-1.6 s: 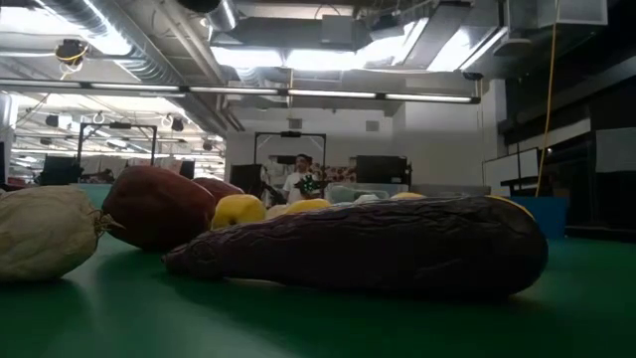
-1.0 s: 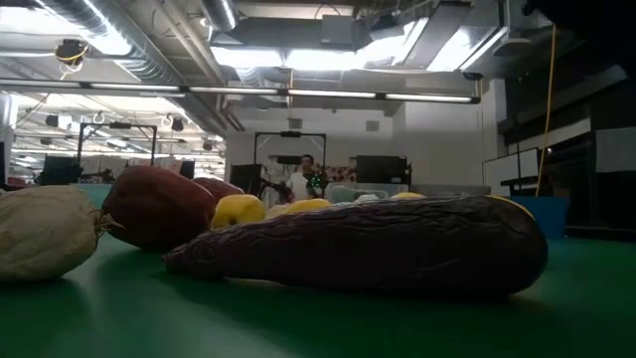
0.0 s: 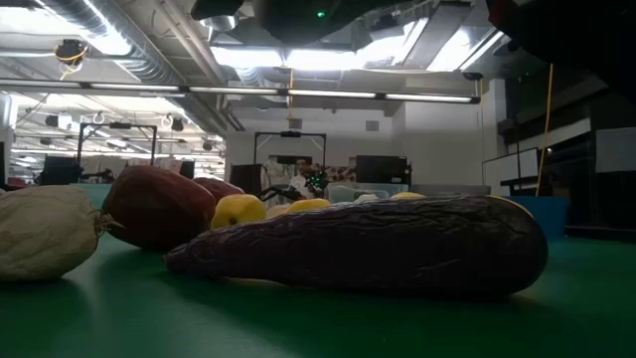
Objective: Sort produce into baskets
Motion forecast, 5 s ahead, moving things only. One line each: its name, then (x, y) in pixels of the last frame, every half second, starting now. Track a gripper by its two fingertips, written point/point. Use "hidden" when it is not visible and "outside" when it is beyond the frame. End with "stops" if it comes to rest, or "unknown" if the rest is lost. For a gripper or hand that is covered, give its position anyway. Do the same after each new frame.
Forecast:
robot's right gripper: outside outside outside outside outside outside outside outside outside/(23, 99) (205, 108)/(205, 115) outside

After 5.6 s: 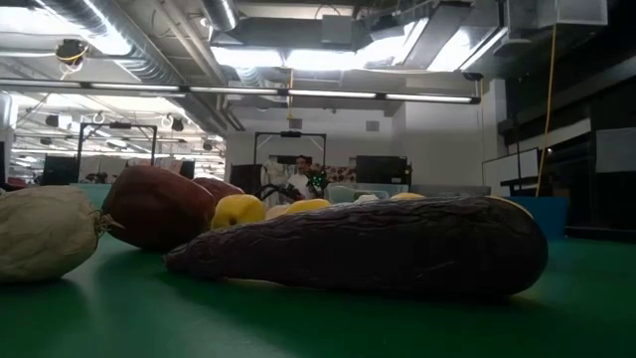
dark purple eggplant: (370, 247) (380, 240) (390, 234) (390, 209) (378, 158) (368, 116) hidden hidden hidden hidden hidden
robot's left gripper: outside (90, 14)/outside (150, 38)/outside (166, 43)/outside (181, 40)/outside outside outside outside outside outside outside
robot's right gripper: outside outside (244, 151)/(255, 171) (294, 291)/(297, 277) (292, 278)/(294, 272) (244, 27)/(250, 42) outside outside outside outside outside

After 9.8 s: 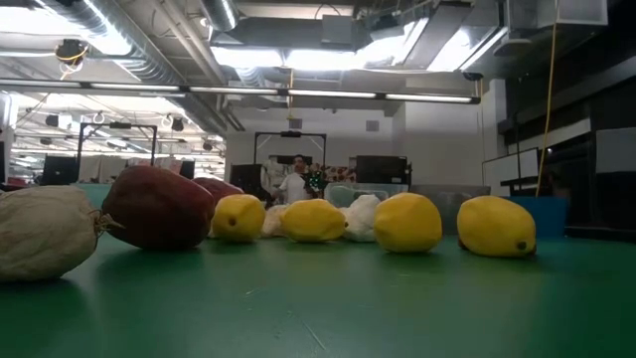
robot's right gripper: outside outside outside outside outside outside outside outside (259, 7)/(262, 39) (324, 84)/(319, 105) (322, 82)/(317, 104)

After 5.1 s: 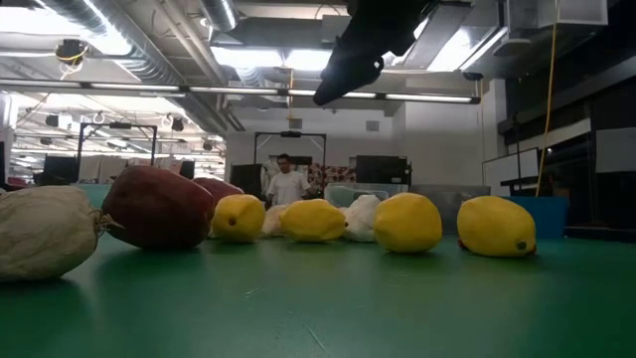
robot's left gripper: outside outside outside outside outside (172, 80)/(180, 73) (155, 154)/(164, 148) (157, 192)/(166, 186) (169, 197)/(178, 192) (170, 203)/(178, 197) (171, 205)/(179, 198)
robot's right gripper: (322, 82)/(317, 104) (320, 81)/(315, 103) (321, 89)/(316, 110) (327, 94)/(318, 116) (326, 93)/(318, 116) (341, 60)/(331, 82) (374, 20)/(363, 45) stops

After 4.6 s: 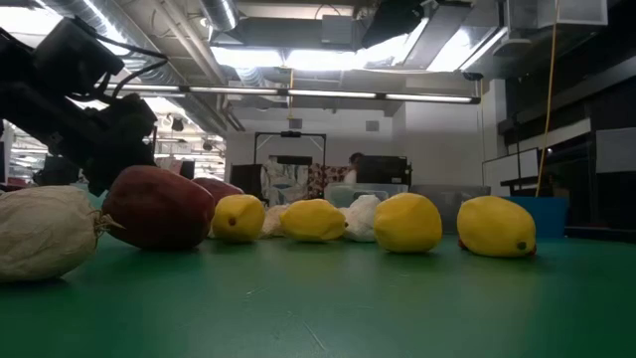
robot's left gripper: (170, 203)/(178, 197) (171, 205)/(178, 199) (169, 209)/(177, 202) (172, 212)/(181, 206) (178, 209)/(180, 208) (192, 193)/(192, 193) (195, 187)/(196, 187) (192, 196)/(189, 187) stops
robot's right gripper: (376, 23)/(364, 48) (376, 23)/(364, 48) (376, 23)/(364, 48) (378, 25)/(367, 50) (379, 26)/(368, 50) (380, 26)/(369, 51) (378, 36)/(369, 58) (308, 91)/(306, 107) (258, 145)/(268, 149) (248, 188)/(262, 191) (227, 175)/(242, 183)

